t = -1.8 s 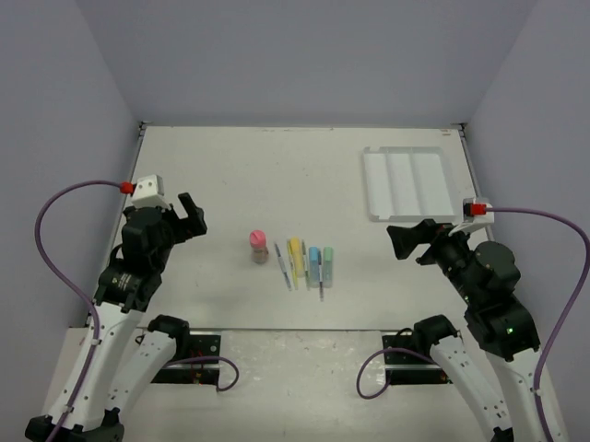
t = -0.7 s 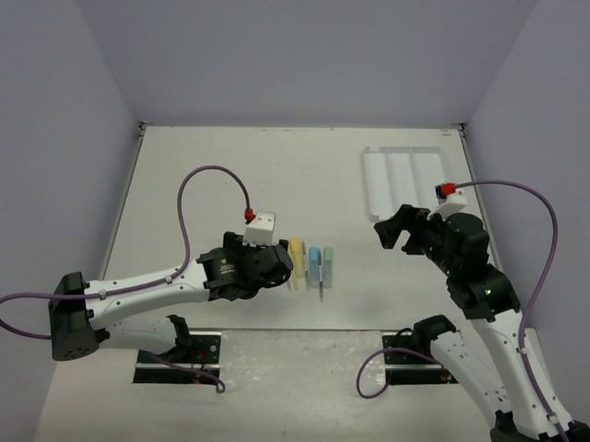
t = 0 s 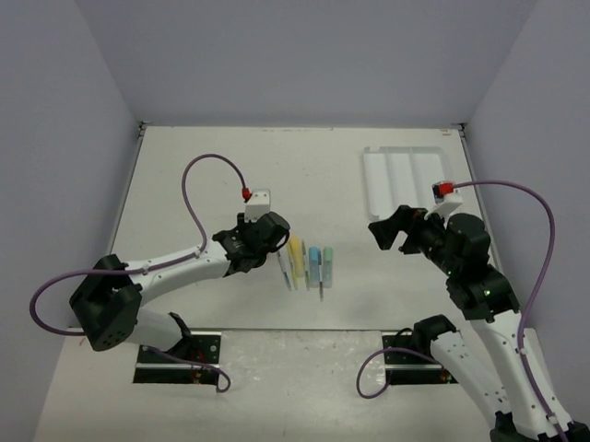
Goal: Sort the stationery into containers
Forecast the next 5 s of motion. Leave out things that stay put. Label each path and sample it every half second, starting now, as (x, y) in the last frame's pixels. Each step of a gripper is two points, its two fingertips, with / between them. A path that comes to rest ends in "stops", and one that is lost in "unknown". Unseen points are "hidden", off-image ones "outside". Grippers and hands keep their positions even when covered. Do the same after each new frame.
pink-capped tube of crayons: hidden hidden (305, 230) (324, 220) (365, 191) (379, 172) (377, 179) (375, 183) stops
green highlighter: (328, 267) (328, 267) (328, 267) (328, 267) (328, 267) (328, 267) (328, 267) (328, 267) (331, 268) (343, 246) (383, 190)
robot's left gripper: (252, 236)/(266, 236) (278, 216)/(292, 217) (306, 225)/(317, 229) (285, 206)/(314, 208) (204, 174)/(241, 167) (192, 215)/(229, 215) (192, 228)/(228, 229) stops
robot's right gripper: (371, 224)/(399, 224) (306, 259)/(325, 238) (301, 240)/(314, 225) (305, 232)/(315, 222) (364, 181)/(377, 180) (373, 168)/(385, 167) (372, 168)/(393, 167) (324, 232)/(340, 231) (326, 258)/(337, 258) (328, 262)/(335, 261) (394, 157)/(401, 158)

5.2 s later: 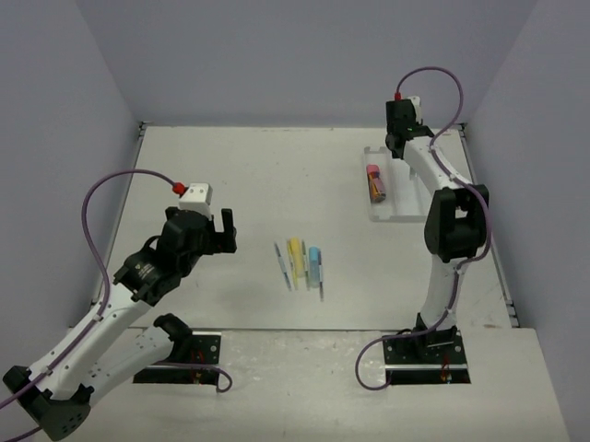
green highlighter: (410, 162) hidden (445, 184) (442, 185) (438, 186) (440, 186) (437, 186) (437, 186) hidden hidden hidden
blue highlighter: (314, 267) (314, 267) (314, 267) (314, 267) (314, 267) (313, 267) (312, 263) (341, 216) (420, 165) (429, 182) (429, 183)
robot's right gripper: (413, 152)/(419, 152) (428, 164)/(440, 161) (386, 172)/(402, 172) (311, 251)/(321, 250) (310, 259)/(317, 258) (309, 260)/(315, 259) (309, 259)/(313, 259) (333, 214)/(339, 214) (432, 155)/(437, 154) (426, 170)/(439, 167) (356, 202)/(369, 203)

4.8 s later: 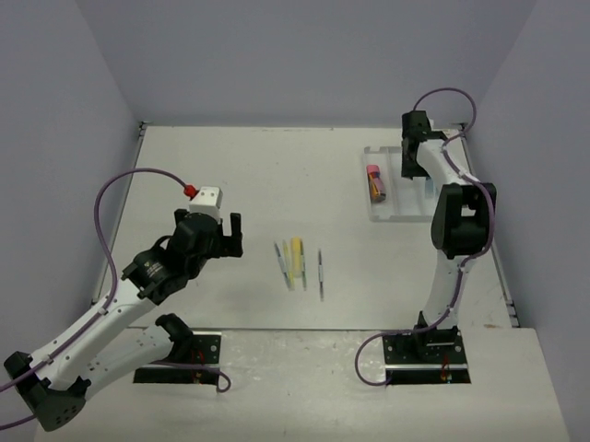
purple pen: (321, 275) (320, 275) (319, 275) (366, 229) (409, 189) (416, 192) stops
blue pen: (282, 266) (282, 266) (282, 266) (282, 266) (282, 266) (282, 266) (282, 266) (276, 267) (279, 262) (319, 234) (368, 194)
robot's left gripper: (205, 231)/(240, 234) (201, 232)/(237, 234) (201, 231)/(236, 234) (201, 231)/(236, 233) (202, 232)/(237, 234) (239, 243)/(269, 241) (262, 247)/(278, 244) (274, 249)/(277, 248) (274, 239)/(274, 239) (303, 229)/(303, 229) (279, 213)/(308, 210)
robot's right gripper: (412, 177)/(425, 177) (317, 258)/(326, 258) (319, 267)/(319, 267) (375, 189)/(375, 189) (406, 179)/(409, 179) (389, 185)/(406, 185) (360, 229)/(383, 230) (357, 224)/(379, 225) (309, 243)/(322, 241) (295, 250)/(298, 248) (332, 211)/(333, 211)

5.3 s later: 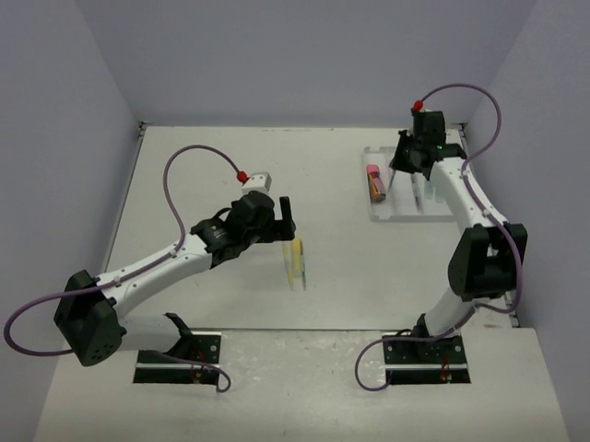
blue pen: (394, 172) hidden hidden hidden hidden hidden hidden (415, 191) stops
yellow pen: (288, 265) (288, 265) (288, 265) (292, 265) (296, 265) (296, 265) (297, 265) (297, 265) (290, 265) (279, 265) (285, 245)
green pen: (303, 265) (303, 265) (303, 265) (321, 263) (341, 261) (344, 260) (347, 260) (349, 260) stops
robot's left gripper: (262, 228)/(294, 226) (258, 241)/(288, 242) (267, 251)/(285, 251) (279, 249)/(289, 248) (276, 249)/(288, 249) (273, 237)/(293, 236) (281, 248)/(295, 248) (283, 253)/(295, 253) (286, 254)/(294, 254) (281, 252)/(281, 252) (289, 224)/(289, 224)
robot's right gripper: (393, 166)/(394, 166) (403, 177)/(415, 178) (374, 189)/(388, 190) (369, 207)/(378, 207) (366, 211)/(374, 211) (354, 245)/(366, 245) (359, 237)/(371, 237) (361, 238)/(373, 238) (361, 238)/(373, 238) (325, 250)/(344, 243) (287, 272)/(295, 264)

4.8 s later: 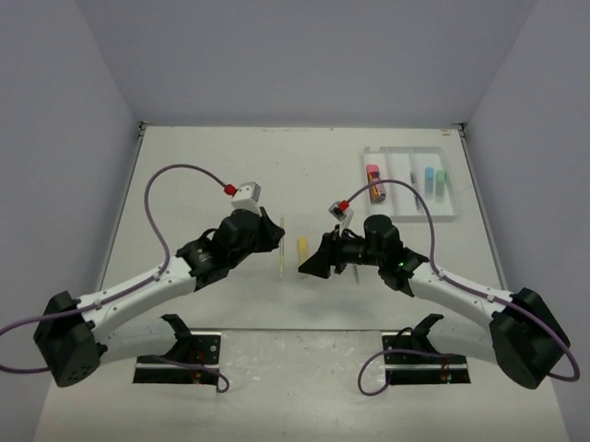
yellow pen: (281, 247) (293, 243) (358, 202) (407, 183) (399, 193) stops
green pen: (354, 259) (354, 259) (354, 259) (354, 259) (354, 259) (352, 259) (372, 226) (401, 187) (411, 193) stops
robot's left gripper: (282, 231)/(282, 231) (293, 230)/(293, 230) (243, 225)/(274, 216) (240, 241)/(273, 240) (228, 237)/(262, 236) (222, 236)/(258, 236) (222, 237)/(257, 237) (223, 243)/(257, 245) (213, 240)/(248, 242) (201, 236)/(238, 236) (203, 236)/(240, 237)
robot's right gripper: (299, 269)/(308, 261) (281, 258)/(283, 255) (362, 197)/(363, 198) (407, 186)/(410, 186) (369, 207)/(387, 207) (347, 252)/(356, 251) (355, 243)/(355, 243) (406, 169)/(407, 169) (390, 184)/(407, 184) (313, 236)/(331, 236) (297, 251)/(312, 250)

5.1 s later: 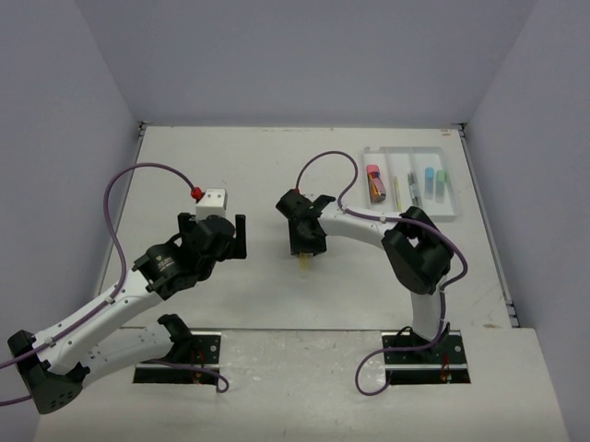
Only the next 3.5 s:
yellow highlighter: (302, 257) (333, 231) (427, 174) (432, 176) (422, 181) hidden (421, 181) (421, 181)
robot's left gripper: (204, 236)/(240, 237) (204, 236)/(240, 237) (207, 236)/(242, 239) (209, 236)/(244, 240) (210, 237)/(245, 241) (204, 237)/(240, 239) (183, 223)/(221, 217) (165, 218)/(202, 210)
robot's right gripper: (299, 255)/(313, 254) (331, 225)/(337, 225) (430, 160)/(436, 159) (429, 170)/(435, 169) (414, 178)/(434, 175) (380, 182)/(403, 181) (385, 209)/(421, 209) (411, 233)/(448, 236)

